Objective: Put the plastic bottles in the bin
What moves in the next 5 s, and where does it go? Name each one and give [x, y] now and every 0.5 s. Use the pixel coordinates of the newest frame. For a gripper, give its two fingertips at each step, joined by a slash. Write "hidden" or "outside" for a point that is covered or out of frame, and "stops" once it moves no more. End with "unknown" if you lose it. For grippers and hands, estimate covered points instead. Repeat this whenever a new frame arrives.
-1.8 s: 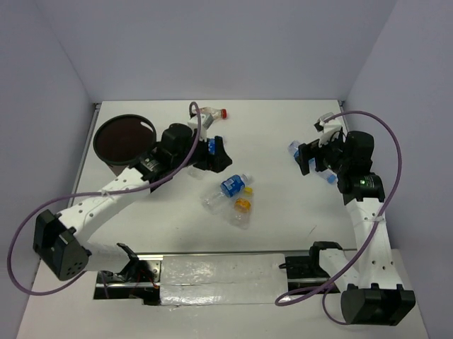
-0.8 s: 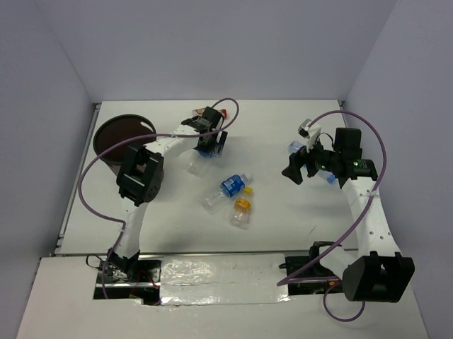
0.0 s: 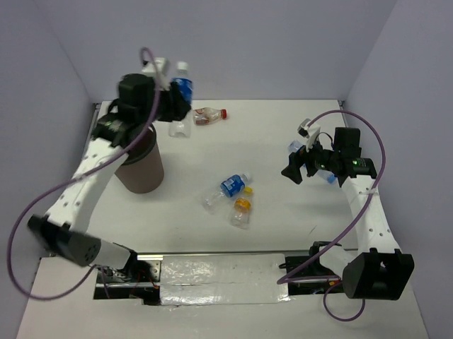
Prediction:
white-capped bottle with dark blue label: [181, 100] [126, 117] [129, 149] [126, 159] [128, 156] [129, 154] [130, 152] [130, 152] [128, 152] stops
white-capped bottle with dark blue label: [226, 192] [226, 192] [226, 192] [222, 187] [205, 163] [188, 138] [151, 92] [119, 106] [127, 124] [135, 142] [137, 144]
robot's left gripper: [178, 106]/[191, 107] [118, 125]/[131, 121] [110, 126]/[135, 119] [127, 132]/[148, 129] [136, 154]/[154, 153] [127, 155]/[147, 154] [113, 148]/[136, 149] [110, 155]/[133, 156] [118, 158]/[139, 158] [155, 161]/[168, 158] [220, 168]/[239, 170]
robot's right gripper: [282, 172]/[297, 156] [280, 172]/[295, 157] [261, 195]/[262, 171] [238, 196]/[230, 174] [226, 201]/[216, 182] [217, 194]/[211, 182] [147, 100]/[149, 81] [107, 108]/[115, 95] [109, 121]/[123, 99] [198, 99]/[208, 79] [274, 144]/[290, 136]

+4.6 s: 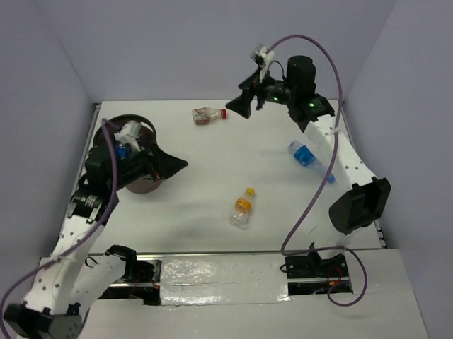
yellow-capped bottle with orange label: [242, 208] [242, 208] [248, 209] [202, 162] [154, 114] [124, 120] [138, 150] [139, 153] hidden [139, 153] [139, 153]
blue-capped bottle with light blue label: [311, 162] [311, 162] [311, 162] [311, 162] [311, 162] [311, 162] [311, 162] [311, 162] [308, 161] [279, 138] [259, 135]
robot's left gripper: [172, 163]/[186, 161] [231, 178]/[251, 183] [240, 200]/[259, 210] [238, 203]/[249, 209] [158, 114]/[173, 111] [114, 118]/[129, 111] [111, 122]/[134, 111] [138, 133]/[156, 129] [177, 150]/[189, 148] [234, 161]/[248, 165] [255, 151]/[269, 155]
robot's right gripper: [225, 106]/[237, 87] [282, 145]/[299, 137] [287, 146]/[304, 138] [286, 147]/[303, 138] [285, 150]/[301, 141] [285, 153]/[301, 143] [295, 153]/[313, 143] [303, 159]/[320, 149] [300, 161]/[309, 155] [272, 136]/[276, 136] [250, 130]/[253, 132]

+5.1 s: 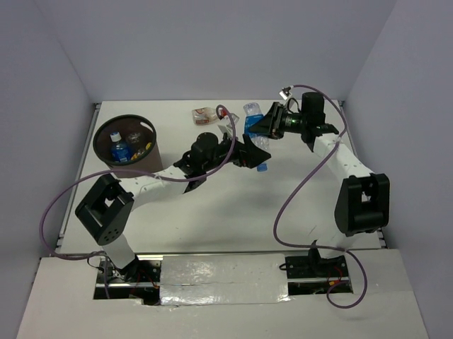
blue-capped bottle with light blue label: [256, 136] [252, 129] [190, 99] [152, 114] [128, 130] [130, 137] stops
robot's left gripper: [256, 151]/[270, 155] [260, 149]/[268, 151] [201, 121]/[212, 123] [126, 132]/[140, 130] [117, 138]/[141, 133] [127, 123]/[149, 117] [197, 129]/[213, 121] [191, 118]/[209, 111] [210, 123]/[223, 106] [217, 120]/[225, 102] [207, 123]/[213, 104]
robot's right gripper: [248, 130]/[251, 132] [244, 122]/[247, 125] [248, 120]/[253, 112] [249, 130]/[255, 121] [241, 136]/[251, 126] [230, 134]/[240, 117] [231, 129]/[239, 110] [229, 125]/[229, 103] [250, 115]/[262, 99] [264, 115]/[277, 100] [271, 119]/[284, 107]

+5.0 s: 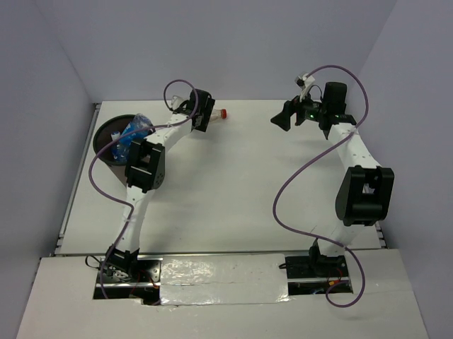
small red-capped bottle: [209, 116] [209, 116] [209, 116] [209, 115] [210, 114] [214, 114] [223, 125] [230, 146] stops
robot's left gripper: [206, 123]/[212, 104] [196, 125]/[201, 107] [195, 126]/[198, 107] [197, 124]/[200, 106] [198, 122]/[200, 108] [202, 121]/[204, 110] [209, 129]/[213, 119] [214, 148]/[223, 138] [211, 154]/[226, 143] [216, 154]/[229, 141] [222, 154]/[237, 143]

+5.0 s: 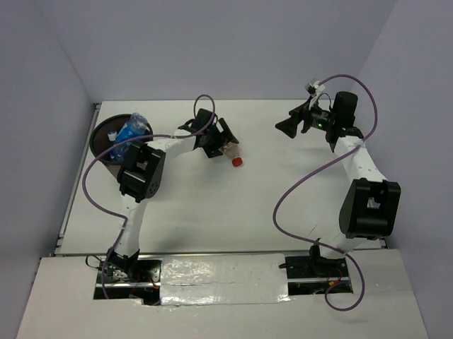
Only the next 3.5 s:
small red-capped bottle: [231, 148] [233, 148] [231, 152] [209, 141] [155, 112] [119, 135] [119, 147] hidden
robot's left gripper: [222, 154]/[237, 143] [227, 158]/[245, 151] [229, 159]/[240, 156] [220, 146]/[232, 144] [138, 127]/[150, 119] [110, 145]/[125, 134] [101, 146]/[123, 131] [111, 139]/[134, 131]
robot's right gripper: [276, 125]/[289, 113] [276, 124]/[289, 113] [276, 124]/[289, 112] [276, 124]/[289, 111] [275, 127]/[288, 114] [275, 127]/[288, 115] [276, 134]/[288, 121] [286, 127]/[304, 114]

